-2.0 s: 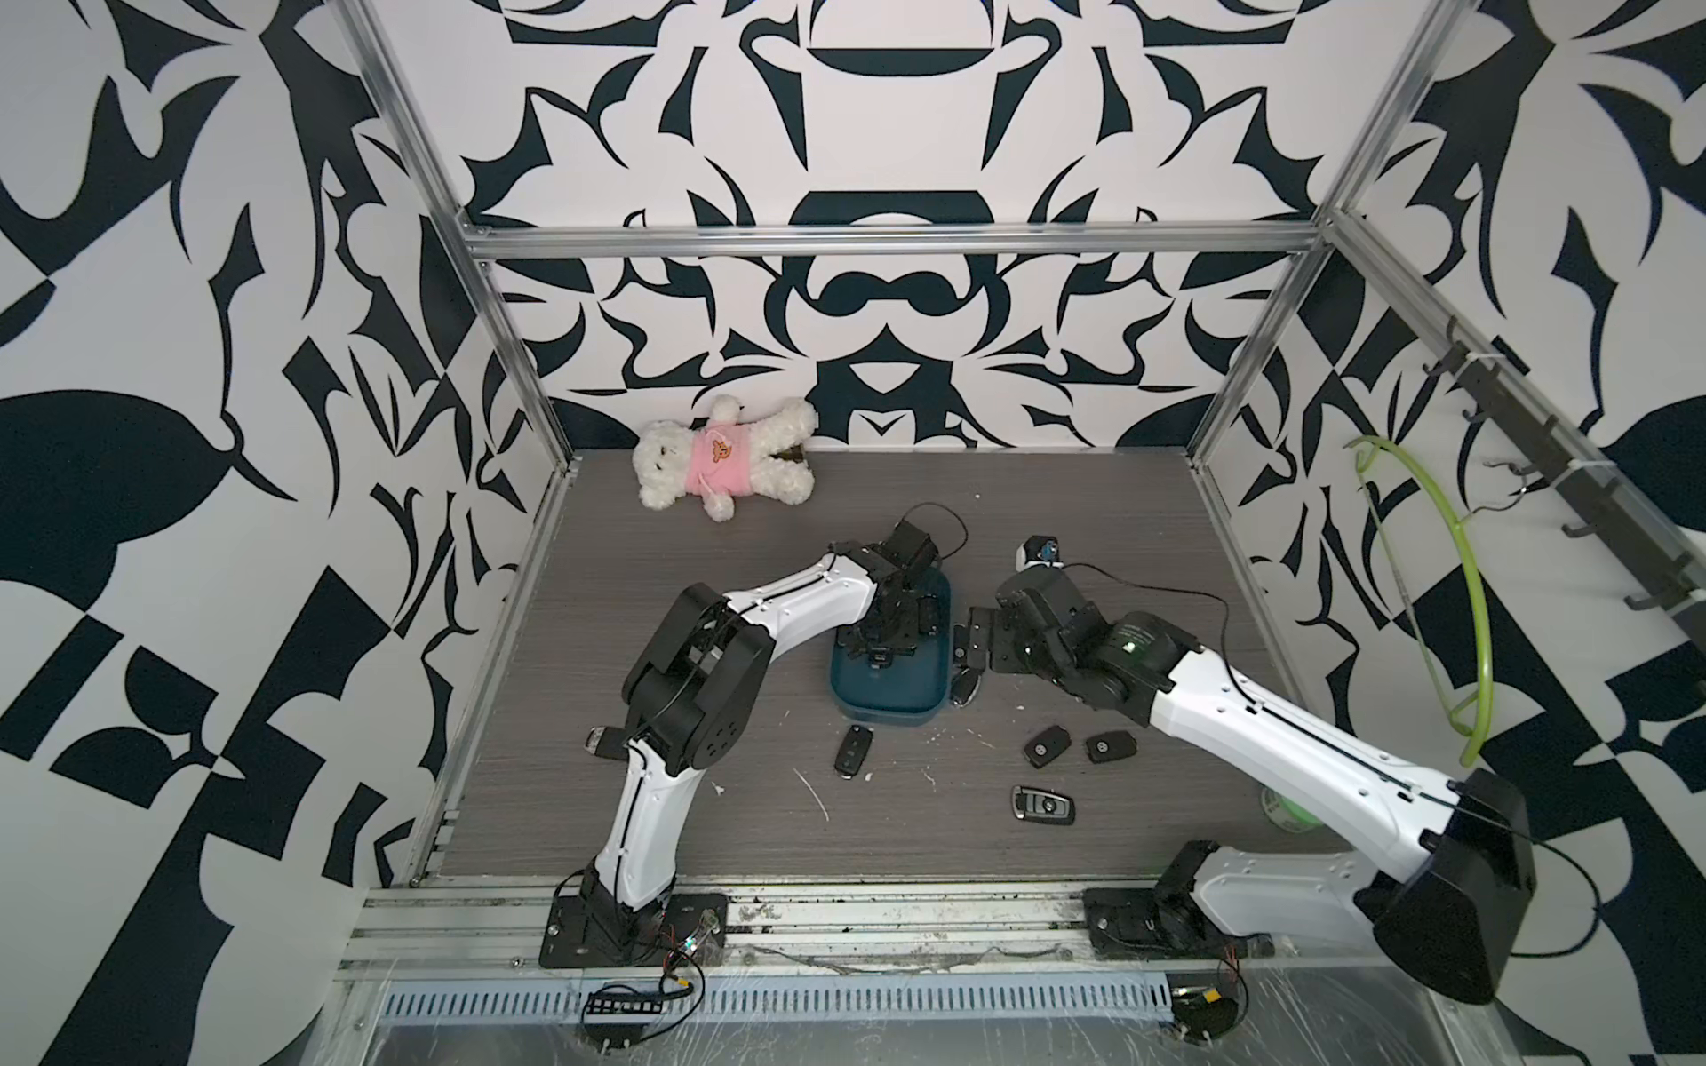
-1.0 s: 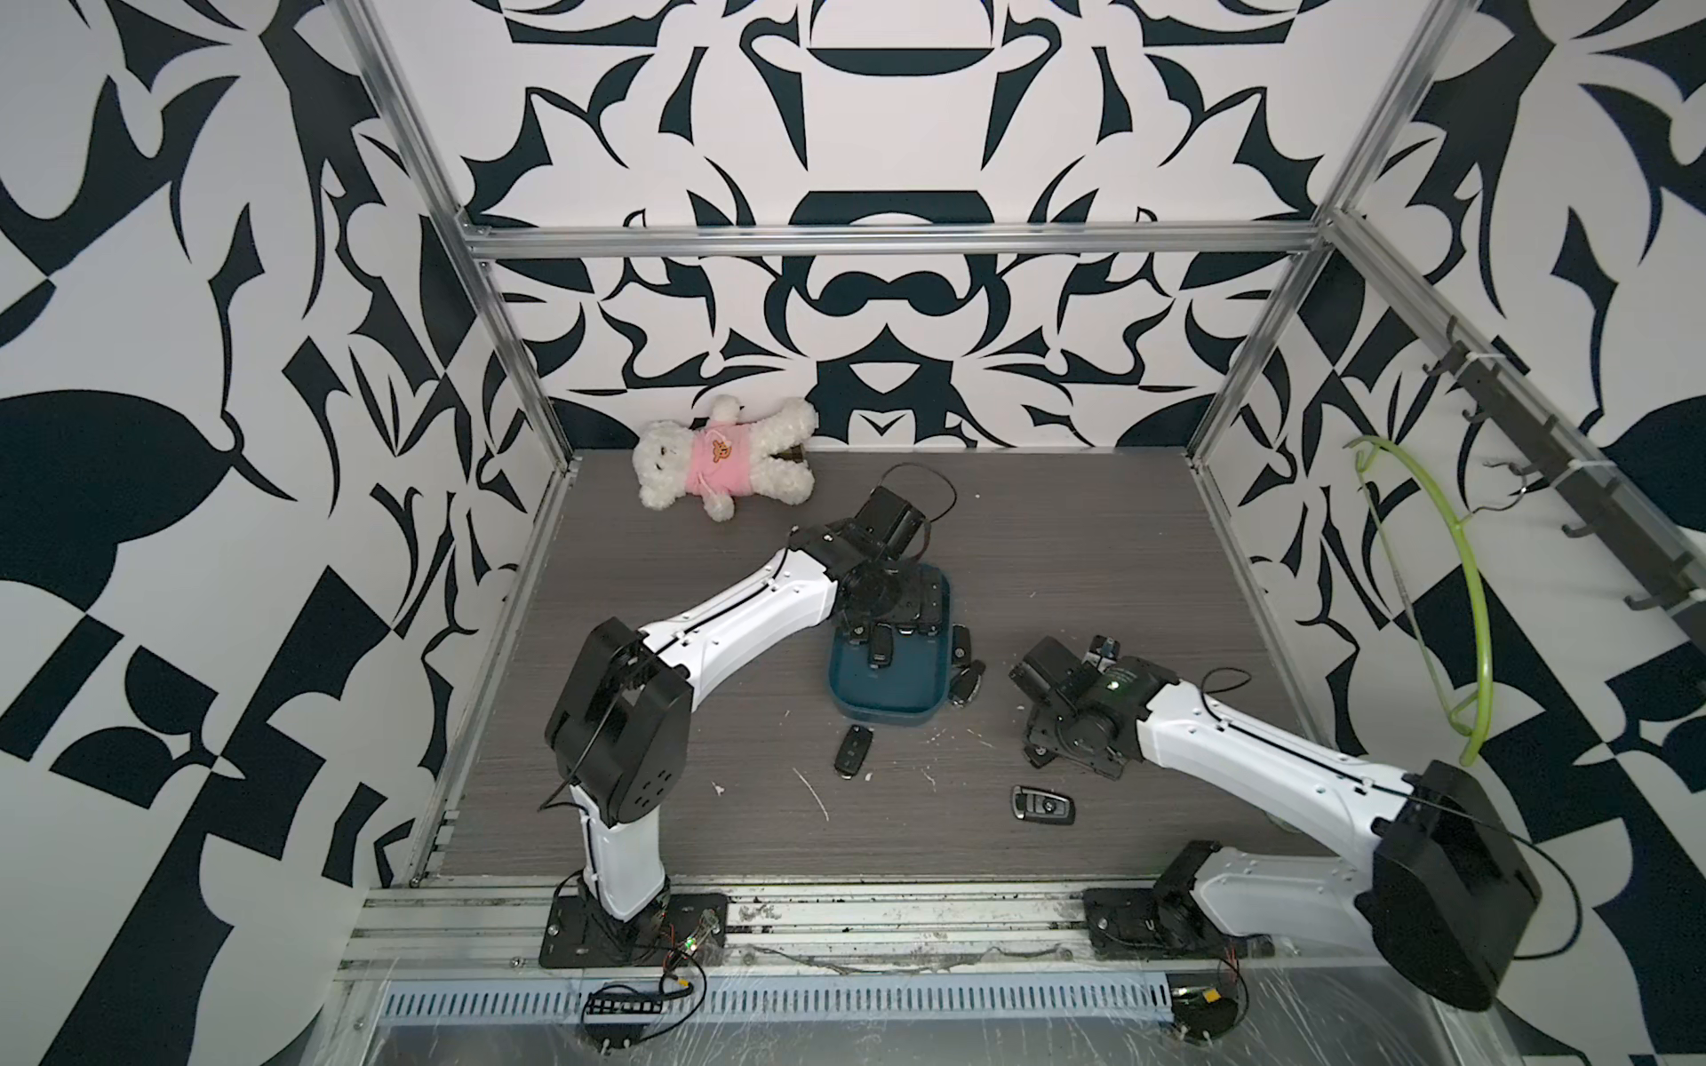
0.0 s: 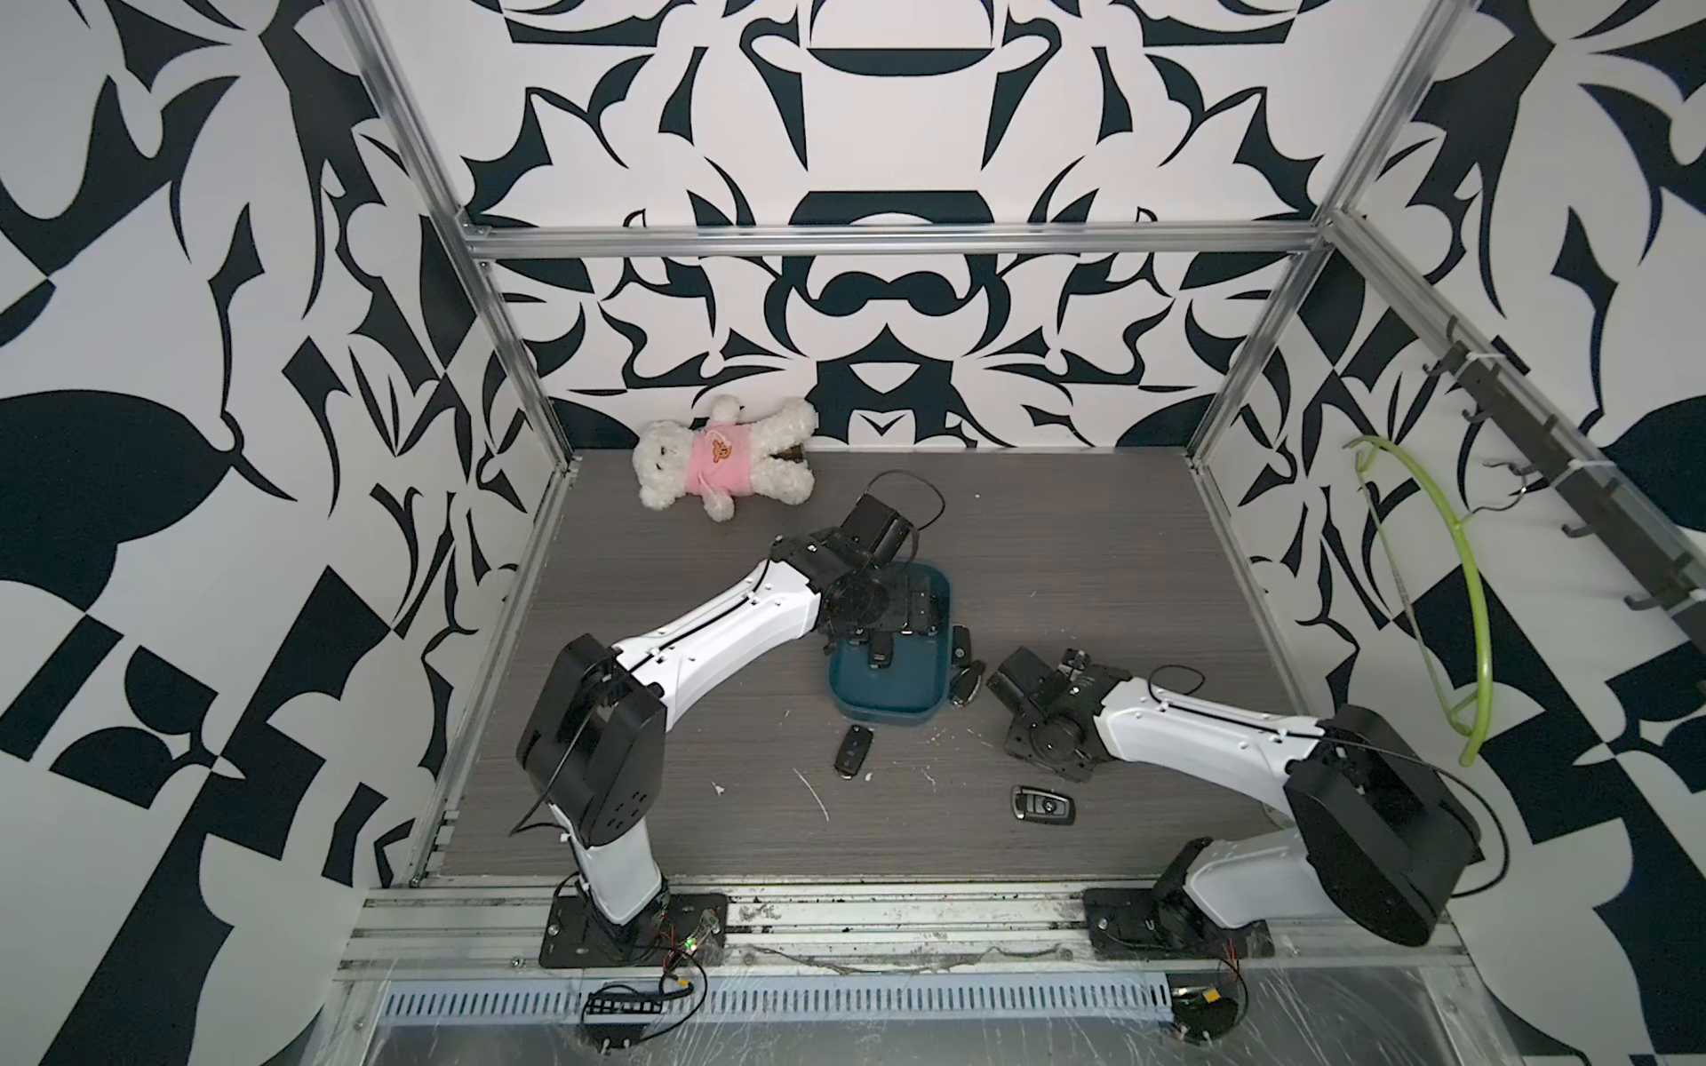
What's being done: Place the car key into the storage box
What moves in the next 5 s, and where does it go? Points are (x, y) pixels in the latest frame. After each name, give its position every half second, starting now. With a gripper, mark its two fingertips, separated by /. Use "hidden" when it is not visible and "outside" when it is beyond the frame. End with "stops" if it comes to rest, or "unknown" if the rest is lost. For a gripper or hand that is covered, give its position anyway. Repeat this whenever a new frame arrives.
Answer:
robot's left gripper: (857, 615)/(924, 613) (857, 614)/(924, 612) (830, 603)/(899, 599) (759, 600)/(830, 584) (734, 607)/(807, 588) (729, 612)/(802, 591) (729, 612)/(802, 592) (754, 608)/(826, 592) (843, 603)/(910, 600) (890, 607)/(954, 610) (891, 607)/(954, 610)
robot's right gripper: (1025, 744)/(1059, 758) (1036, 738)/(1062, 747) (1007, 675)/(1033, 682) (924, 655)/(948, 656) (888, 671)/(911, 671) (896, 663)/(919, 664) (888, 661)/(922, 662) (898, 621)/(947, 626) (1002, 653)/(1068, 672) (1076, 707)/(1147, 747) (1079, 738)/(1129, 782)

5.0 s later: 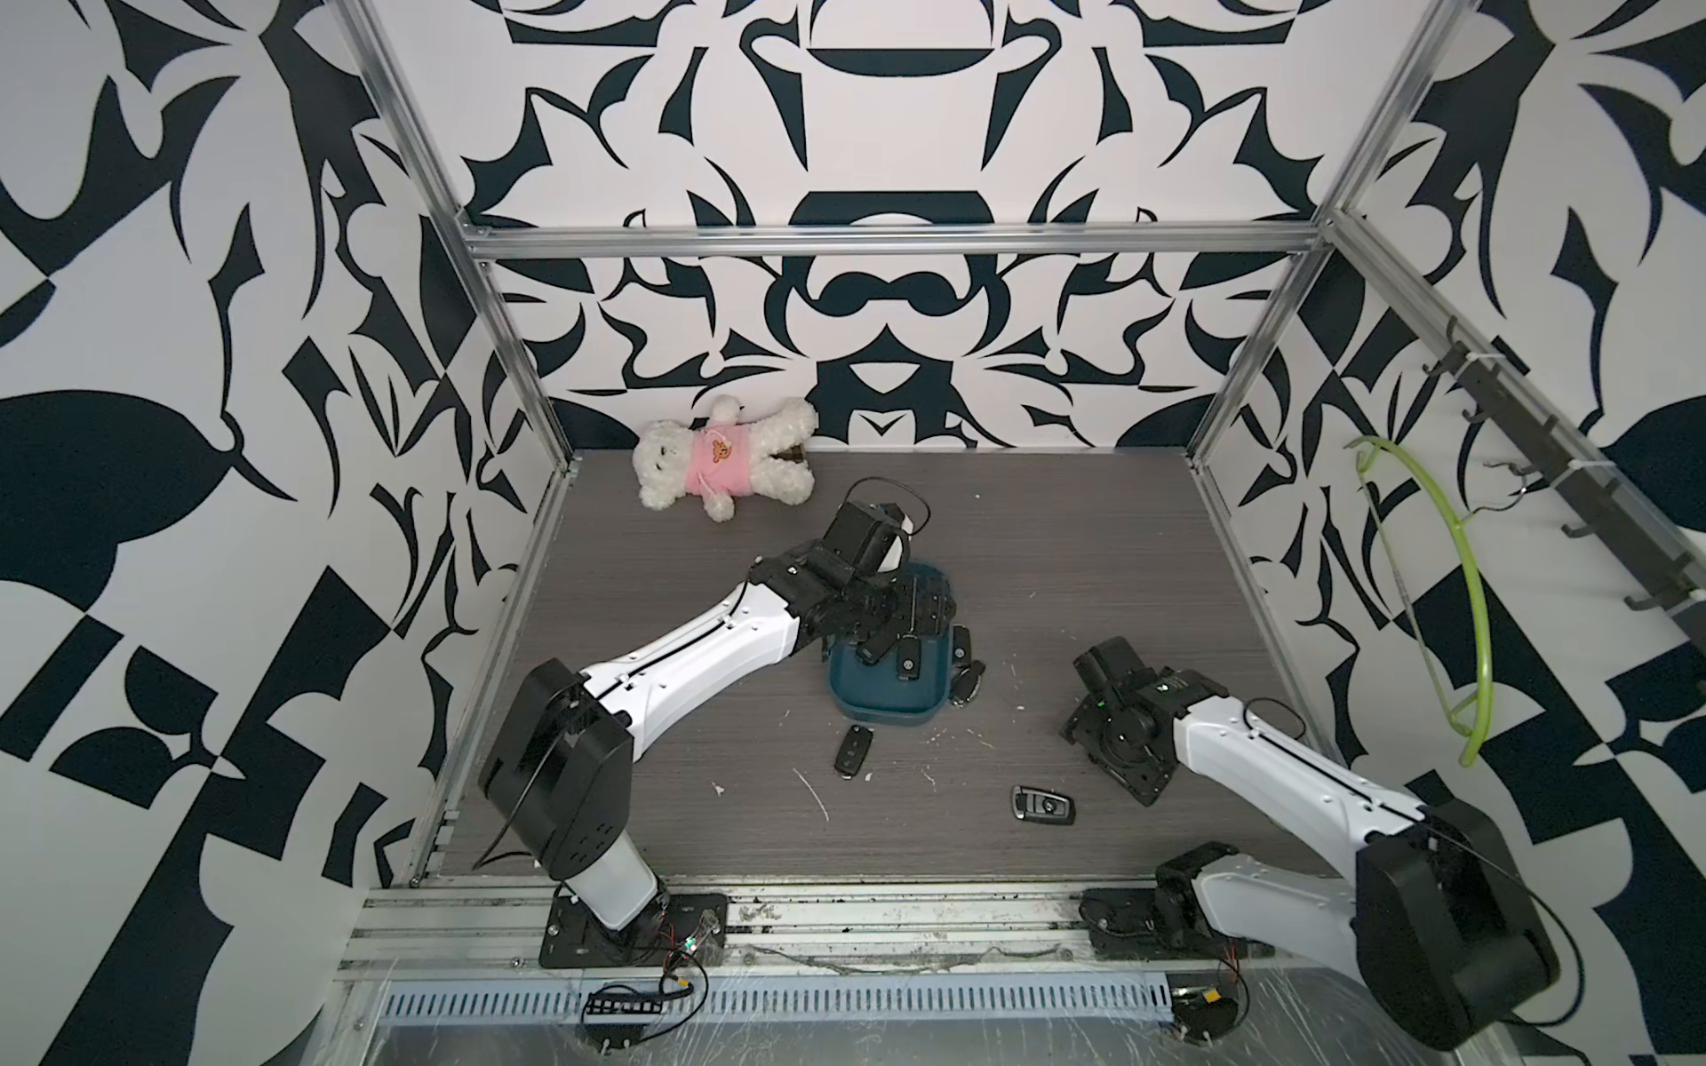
robot's left gripper: (891, 607)/(954, 610) (888, 608)/(951, 610) (885, 609)/(948, 612) (867, 607)/(932, 608) (779, 597)/(847, 587) (759, 613)/(827, 600) (753, 617)/(821, 602) (751, 618)/(820, 603) (752, 618)/(821, 604) (754, 623)/(822, 609) (689, 651)/(753, 617)
robot's right gripper: (1079, 738)/(1129, 782) (1076, 730)/(1110, 758) (1083, 729)/(1105, 745) (1028, 658)/(1051, 668) (932, 640)/(955, 643) (919, 661)/(942, 661) (920, 668)/(943, 667) (919, 669)/(942, 668) (910, 662)/(949, 662) (888, 633)/(955, 635) (871, 623)/(940, 626)

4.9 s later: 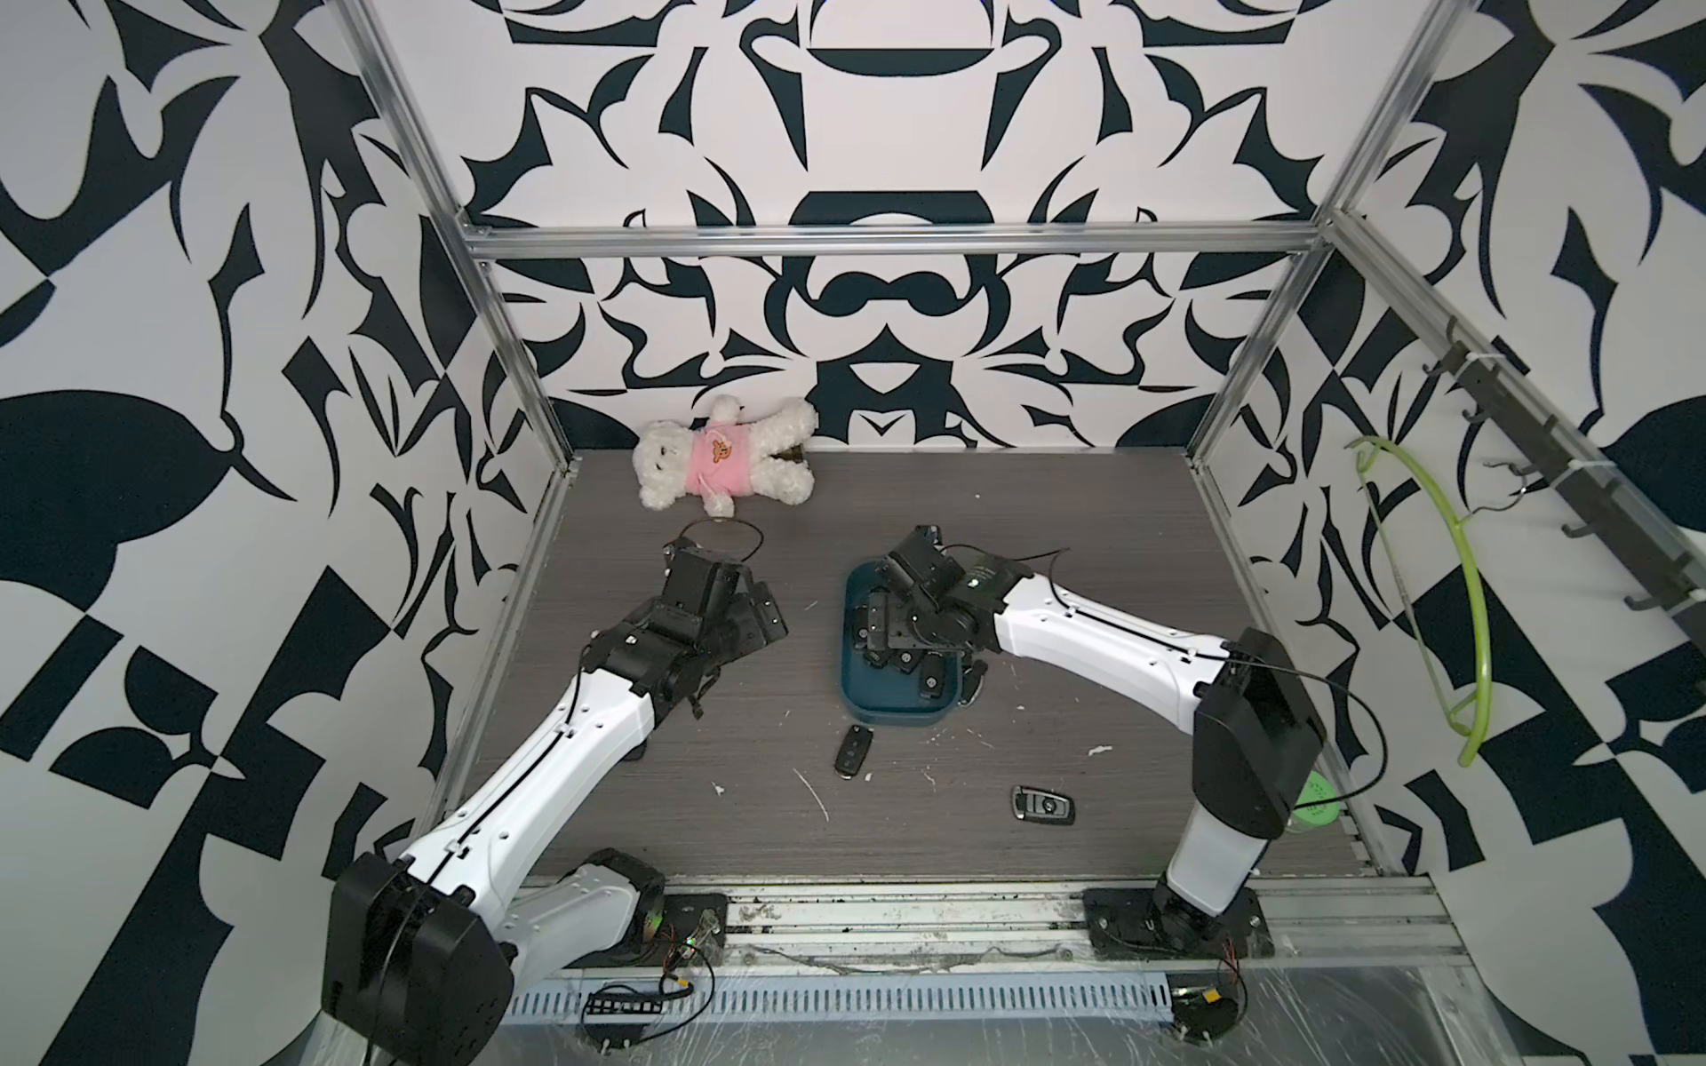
black car key: hidden (664, 698) (664, 698) (666, 697) (671, 696) (679, 697) (714, 692) (757, 682) hidden (872, 685) (873, 686)
robot's left gripper: (710, 638)/(775, 608) (633, 680)/(687, 632) (640, 702)/(685, 650) (662, 707)/(702, 655) (664, 710)/(705, 672) (670, 701)/(688, 686) (691, 699)/(710, 685) (793, 674)/(813, 660) (861, 668)/(881, 655) (854, 687)/(873, 675) (854, 682)/(881, 665)
robot's right gripper: (876, 626)/(944, 628) (863, 617)/(931, 619) (868, 624)/(935, 626) (868, 630)/(935, 632) (869, 638)/(935, 639) (874, 647)/(940, 649) (897, 637)/(963, 642) (936, 648)/(1004, 654) (969, 657)/(1037, 660) (993, 661)/(1063, 665) (995, 663)/(1066, 667)

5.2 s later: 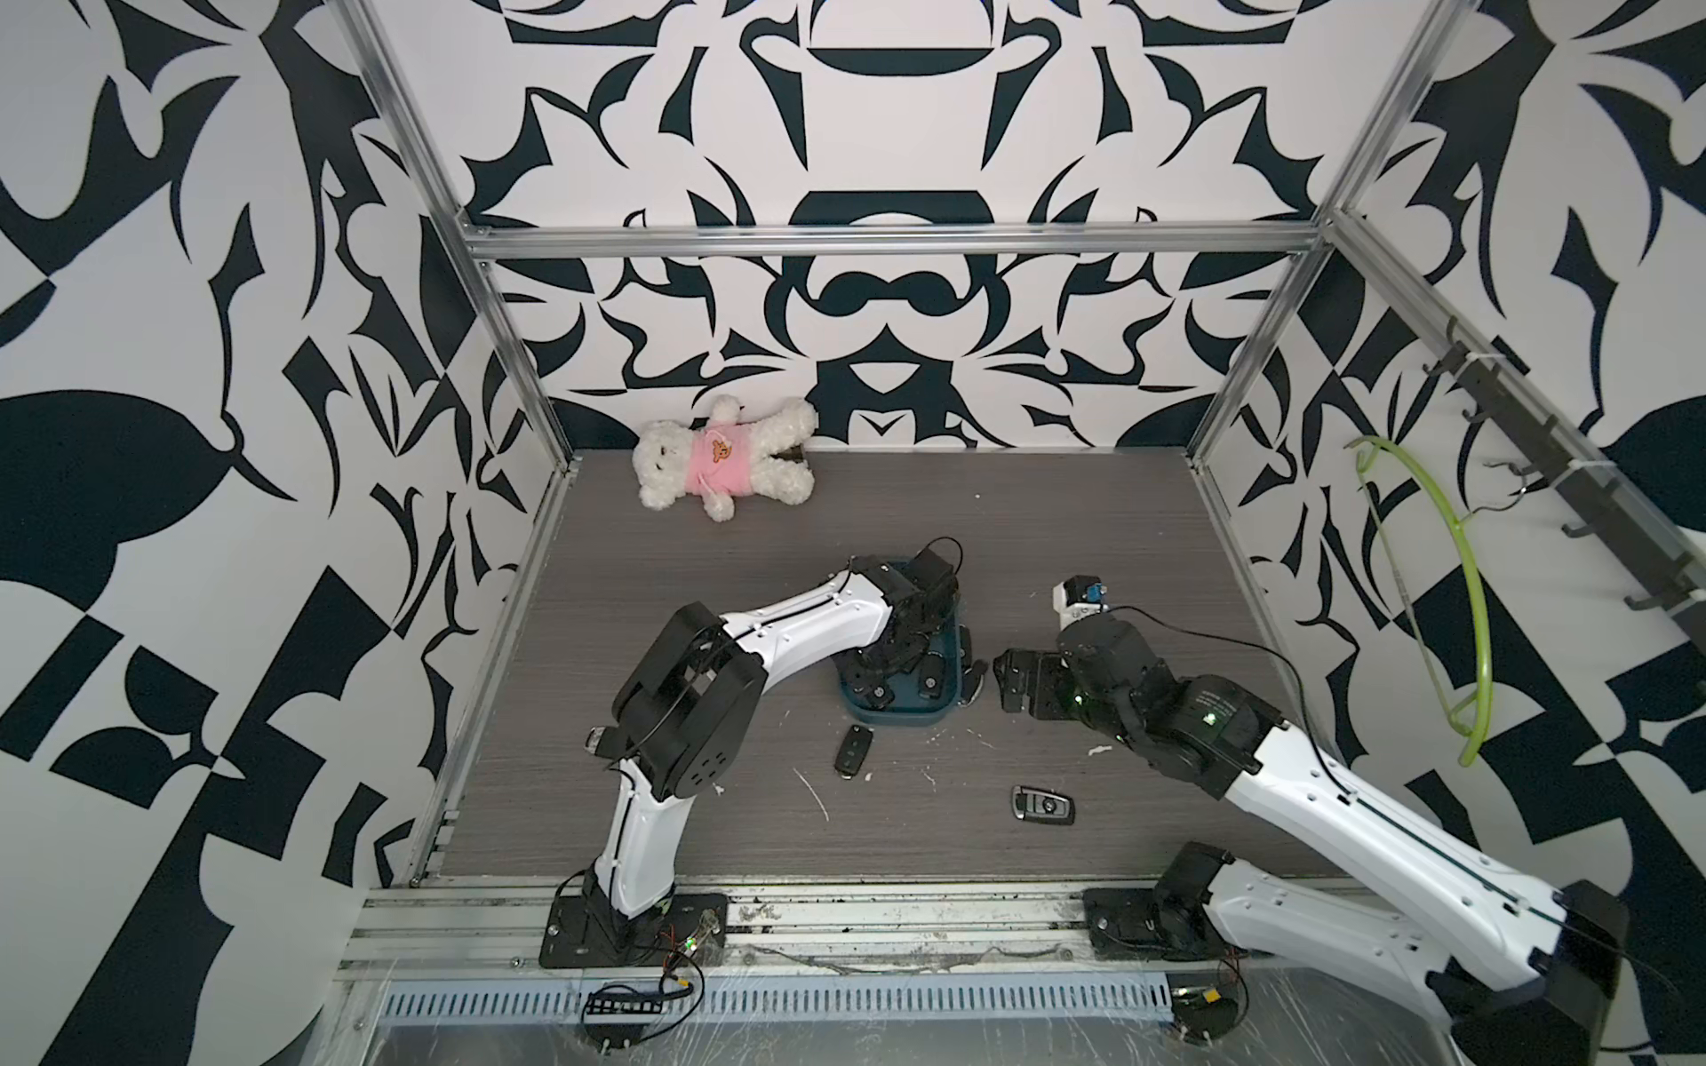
robot's left gripper: (856, 681)/(883, 663) (850, 656)/(901, 633) (822, 630)/(887, 603) (796, 625)/(860, 595) (794, 624)/(857, 594) (793, 623)/(856, 593) (791, 625)/(854, 594) (789, 627)/(852, 596) (788, 626)/(852, 595) (780, 621)/(844, 590) (743, 613)/(806, 577)
robot's right gripper: (996, 665)/(1066, 669) (994, 692)/(1059, 697) (979, 706)/(1027, 714) (953, 678)/(997, 687) (959, 680)/(993, 686) (969, 682)/(990, 687) (966, 676)/(1001, 684) (961, 694)/(996, 704) (967, 699)/(992, 707) (957, 635)/(982, 641) (889, 646)/(913, 642)

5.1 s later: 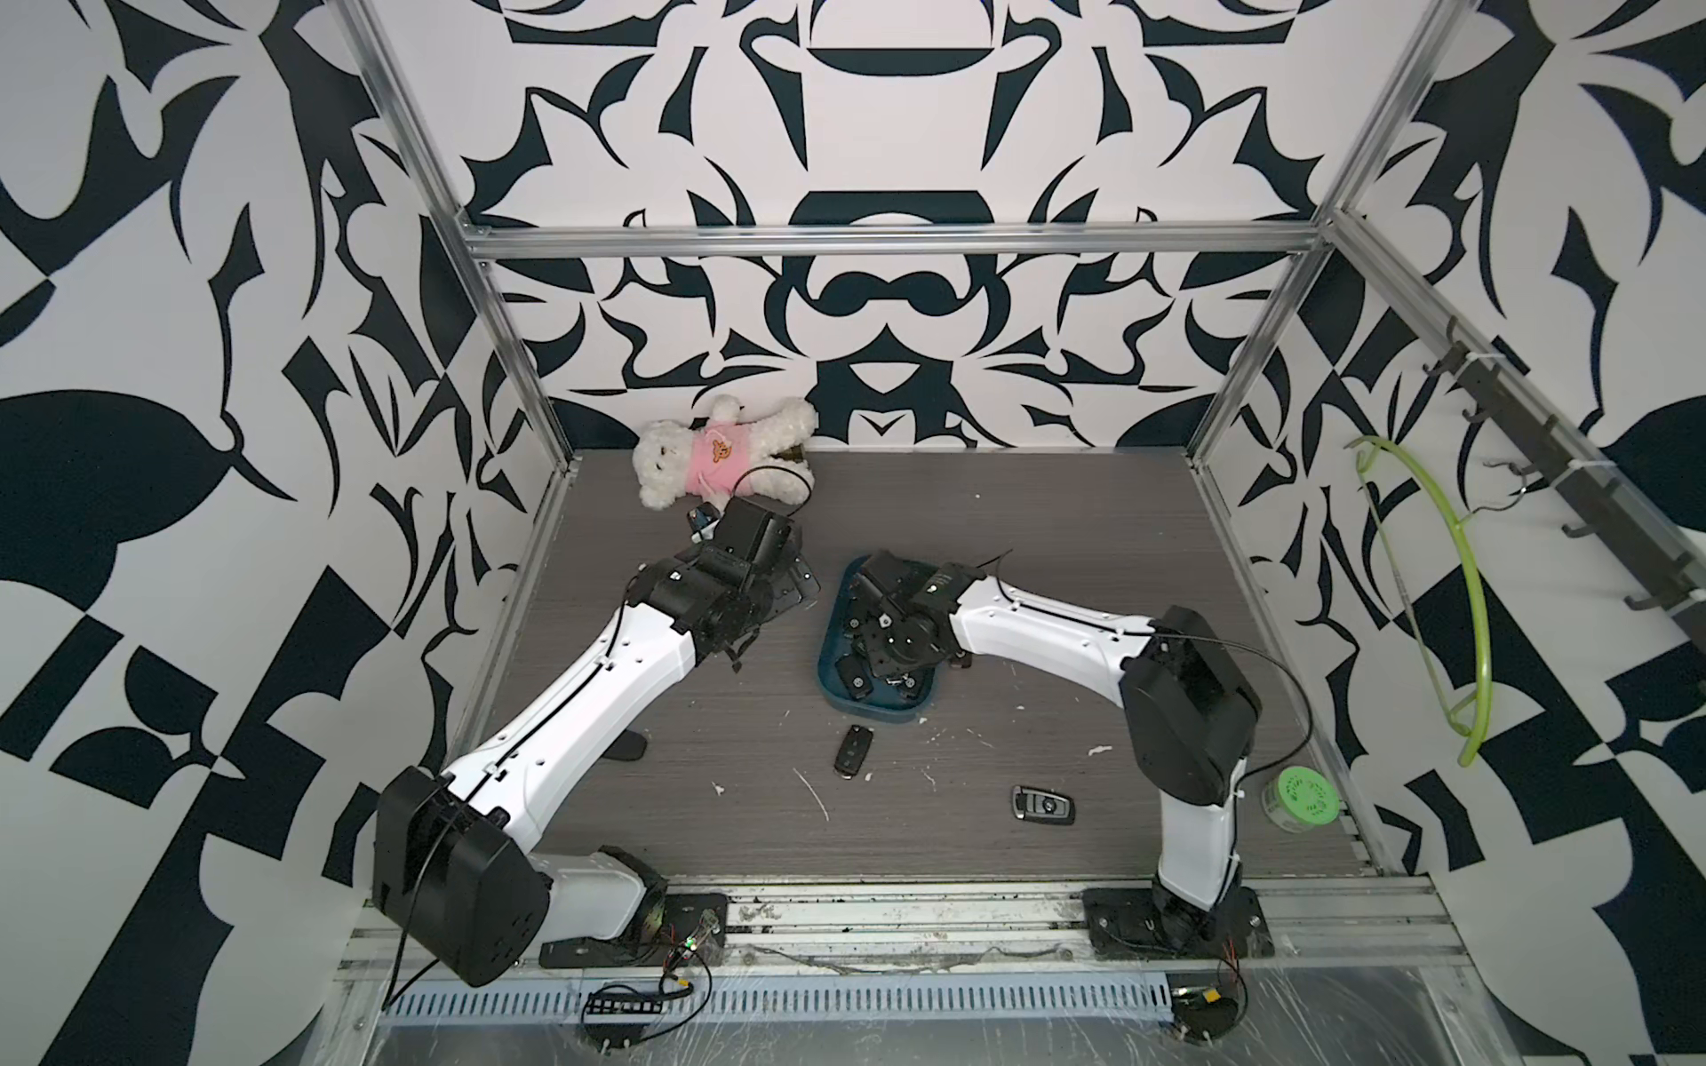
robot's left gripper: (737, 612)/(800, 574) (735, 611)/(798, 573) (748, 608)/(811, 572) (797, 618)/(861, 592) (823, 623)/(888, 603) (828, 627)/(895, 607) (821, 625)/(887, 605) stops
robot's right gripper: (879, 660)/(903, 655) (859, 679)/(895, 668) (856, 646)/(902, 635) (925, 683)/(993, 678) (973, 763)/(1047, 766) (988, 812)/(1060, 826) (981, 824)/(1054, 836) (988, 791)/(1049, 804) (1003, 795)/(1049, 801) (1014, 812)/(1046, 816) (994, 772)/(1024, 774)

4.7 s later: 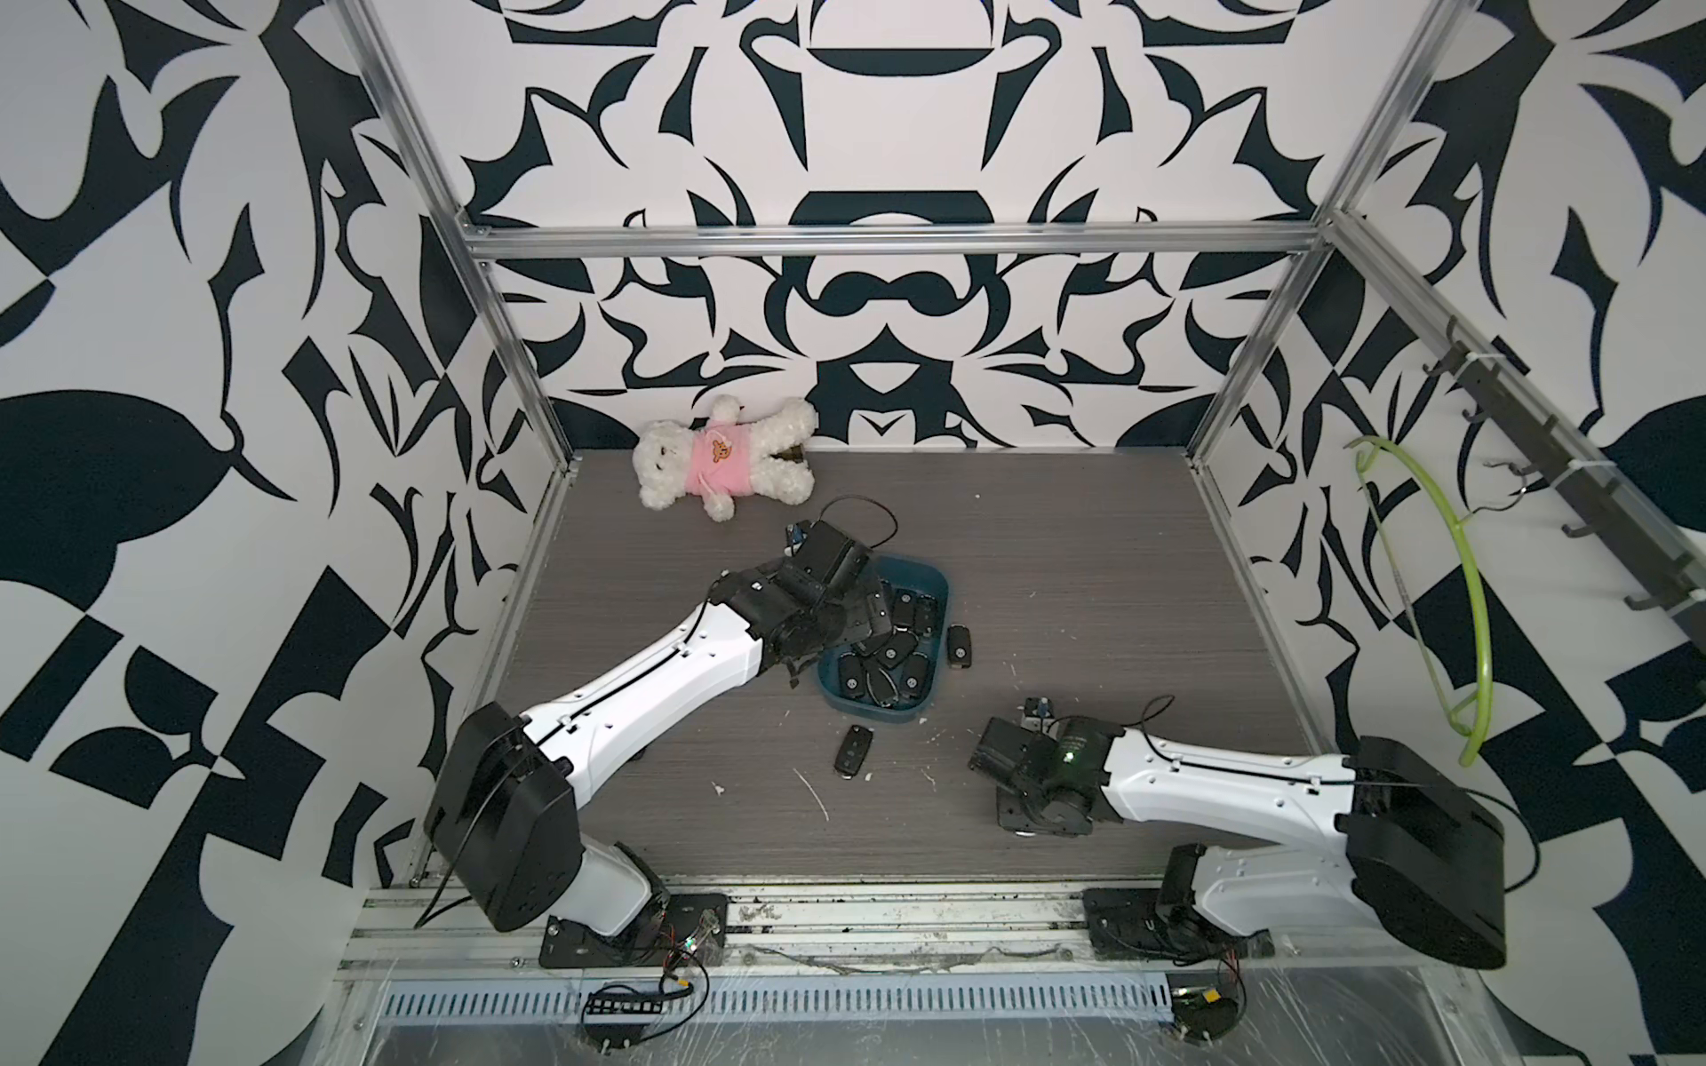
black and silver car key: (1024, 807) hidden (906, 672) (900, 680) (898, 687) (896, 688) stops
robot's left gripper: (814, 630)/(881, 610) (808, 622)/(876, 603) (775, 608)/(844, 588) (760, 603)/(828, 581) (758, 604)/(827, 582) (772, 608)/(839, 586) (828, 622)/(894, 609) (847, 622)/(913, 612) stops
robot's right gripper: (1013, 809)/(1043, 813) (968, 730)/(997, 731) (908, 671)/(936, 670) (885, 689)/(912, 685) (875, 689)/(914, 684) (873, 645)/(940, 641) (946, 645)/(998, 649) (951, 658)/(990, 662) (941, 647)/(980, 651) (936, 639)/(983, 639) (940, 635)/(971, 634)

